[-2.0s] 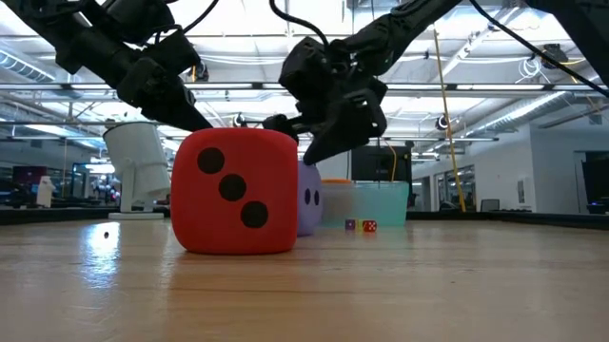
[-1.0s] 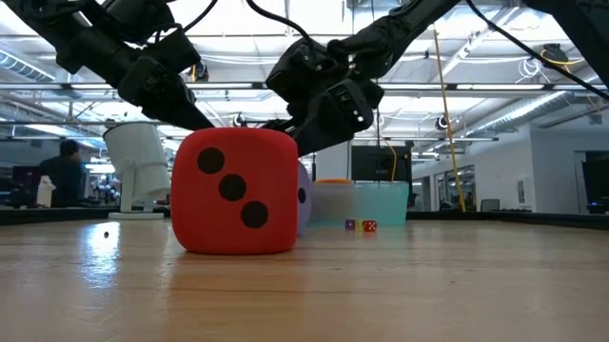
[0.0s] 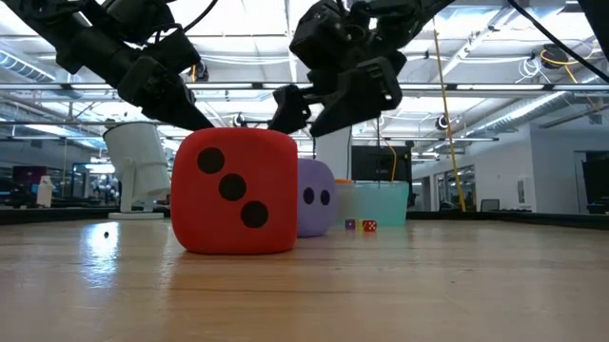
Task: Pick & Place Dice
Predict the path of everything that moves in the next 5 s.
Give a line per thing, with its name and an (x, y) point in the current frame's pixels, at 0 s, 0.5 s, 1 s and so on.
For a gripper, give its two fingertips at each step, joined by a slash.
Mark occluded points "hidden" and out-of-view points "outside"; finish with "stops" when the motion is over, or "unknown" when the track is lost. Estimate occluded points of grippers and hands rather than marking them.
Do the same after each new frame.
purple foam die: (298, 198) (295, 197) (285, 197) (285, 197) hidden hidden hidden hidden (296, 198) (299, 198) (302, 198)
robot's left gripper: (216, 133)/(216, 133) (216, 133)/(216, 133) (216, 133)/(216, 133) (216, 133)/(216, 133) (216, 133)/(216, 133) (212, 142)/(212, 142) (214, 177)/(214, 177) (245, 185)/(244, 185) (274, 182)/(274, 182) (284, 188)/(284, 188) (287, 182)/(287, 182)
robot's right gripper: (310, 134)/(268, 139) (307, 151)/(269, 154) (305, 186)/(269, 191) (300, 180)/(267, 184) (292, 130)/(269, 134) (290, 142)/(279, 143) (299, 168)/(288, 166) (297, 175)/(282, 157) (305, 184)/(288, 171) (309, 192)/(295, 185) (317, 197)/(304, 194)

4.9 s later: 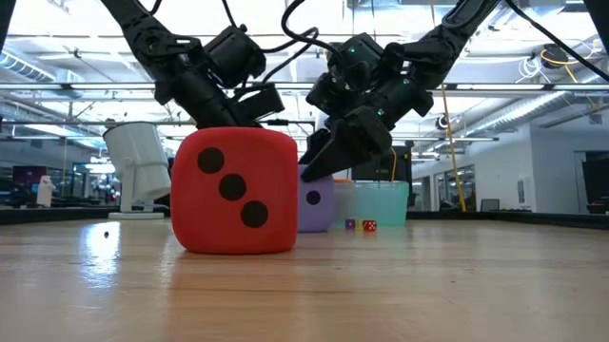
purple foam die: (302, 198) (302, 184) (309, 129) (338, 138) (339, 168) (324, 195) (319, 192) (325, 196) (333, 199) (341, 200) (343, 200)
translucent teal bin: (334, 203) (334, 203) (334, 203) (334, 203) (334, 203) (329, 203) (323, 203) stops
robot's left gripper: (286, 185)/(286, 186) (281, 140)/(281, 140) (252, 119)/(252, 119) (247, 122)/(247, 122) (247, 122)/(247, 122) (266, 121)/(266, 121) (291, 140)/(291, 140) (313, 165)/(313, 165) (307, 170)/(307, 170) (269, 142)/(269, 142) (232, 171)/(232, 171)
robot's right gripper: (319, 200)/(305, 196) (309, 183)/(297, 182) (310, 80)/(302, 87) (357, 107)/(354, 110) (338, 156)/(338, 156) (325, 183)/(326, 179) (319, 174)/(317, 172) (318, 174)/(316, 171) (305, 160)/(305, 156) (319, 129)/(321, 132) (353, 151)/(355, 147)

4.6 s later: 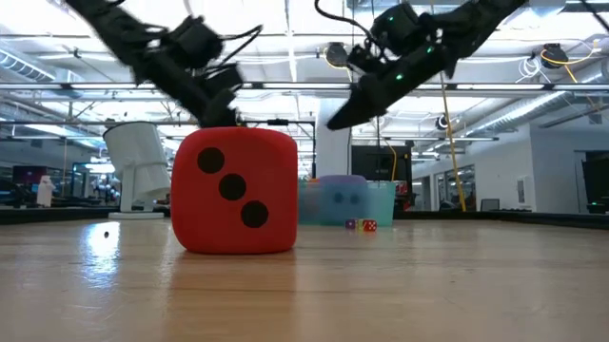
translucent teal bin: (322, 203) (322, 203) (322, 203) (325, 203) (334, 203) (343, 203) (346, 203) (342, 203) (336, 203) stops
robot's left gripper: (252, 148)/(252, 148) (229, 173)/(229, 173) (226, 178)/(226, 178) (222, 182)/(223, 182) (242, 186)/(243, 186) (263, 193)/(263, 193) (260, 192)/(260, 192) (262, 188)/(262, 188) (258, 190)/(258, 190) (245, 144)/(245, 144) (204, 47)/(204, 47)
robot's right gripper: (329, 127)/(334, 129) (356, 150)/(358, 148) (373, 163)/(373, 163) (379, 175)/(379, 175) (373, 188)/(373, 188) (372, 188)/(372, 188) (378, 185)/(378, 185) (365, 197)/(365, 197) (360, 197)/(360, 197) (358, 151)/(358, 151) (373, 75)/(373, 75)

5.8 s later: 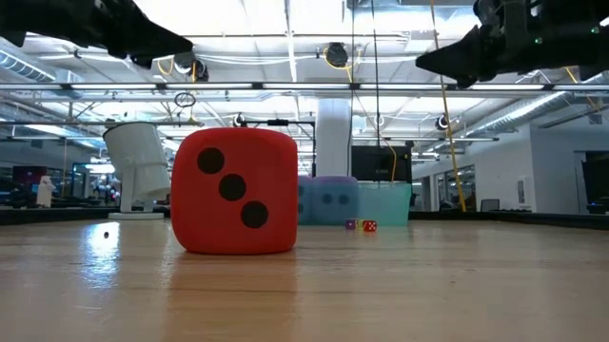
large red foam die: (234, 191) (234, 191) (234, 191) (234, 191) (234, 191) (234, 191) (234, 191) (234, 191) (261, 191) (293, 192) (314, 193)
robot's left gripper: (191, 45)/(191, 45) (191, 45)/(191, 45) (191, 48)/(190, 48) (191, 49)/(190, 48) (202, 58)/(202, 58) (207, 63)/(207, 63) (232, 46)/(232, 45) (173, 60)/(172, 59) (174, 140)/(173, 139) (291, 134)/(291, 134) (277, 98)/(276, 98)
robot's right gripper: (415, 59)/(415, 59) (409, 67)/(409, 67) (409, 66)/(409, 66) (409, 65)/(409, 65) (409, 65)/(409, 65) (404, 71)/(404, 71) (394, 85)/(394, 85) (384, 91)/(384, 91) (370, 90)/(370, 90) (372, 99)/(372, 99) (373, 104)/(373, 104)

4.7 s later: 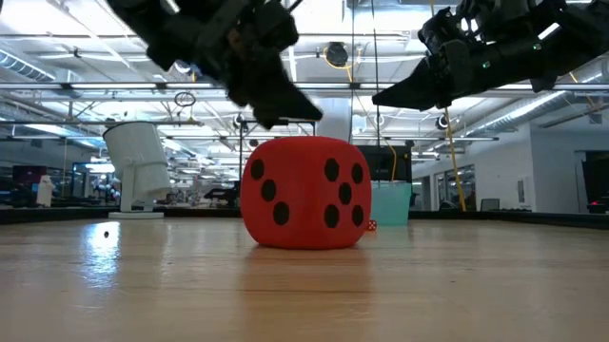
large red foam die: (305, 192) (320, 194) (335, 197) stops
robot's left gripper: (316, 116)/(315, 116) (257, 115)/(257, 114) (310, 165)/(310, 165) (284, 80)/(283, 79) (227, 57)/(227, 57) (227, 66)/(227, 65) (228, 66)/(228, 65) (227, 69)/(227, 68) (227, 68)/(227, 67) (227, 71)/(226, 70) (225, 77)/(225, 76)
robot's right gripper: (372, 100)/(372, 100) (372, 99)/(372, 99) (372, 101)/(372, 101) (373, 103)/(373, 103) (371, 95)/(371, 95) (370, 93)/(370, 93) (370, 93)/(370, 93) (371, 93)/(371, 93) (370, 84)/(369, 85) (357, 84)/(357, 93) (319, 113)/(316, 114)

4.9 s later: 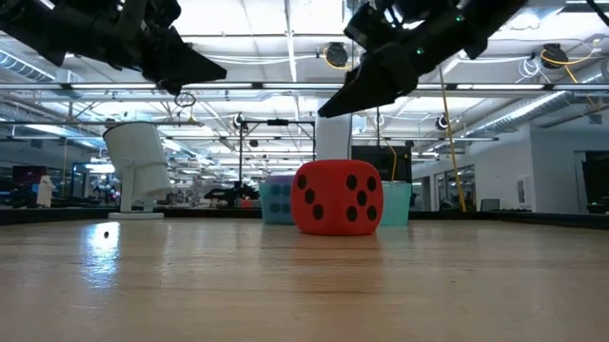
large red foam die: (337, 198) (337, 198) (337, 198) (337, 198) (337, 198) (337, 198) (337, 198) (328, 196) (329, 196) (326, 195) (316, 193)
robot's left gripper: (226, 74)/(225, 73) (225, 83)/(225, 82) (230, 88)/(230, 87) (231, 87)/(230, 86) (233, 115)/(233, 115) (259, 159)/(259, 159) (258, 173)/(257, 173) (266, 165)/(266, 165) (290, 193)/(290, 193) (285, 195)/(285, 195) (283, 196)/(282, 196)
robot's right gripper: (323, 113)/(320, 113) (328, 115)/(322, 118) (330, 126)/(337, 136) (357, 154)/(374, 160) (370, 157)/(382, 167) (378, 168)/(385, 175) (362, 186)/(373, 190) (347, 183)/(355, 188) (338, 181)/(348, 189) (338, 190)/(348, 193) (332, 178)/(338, 183)

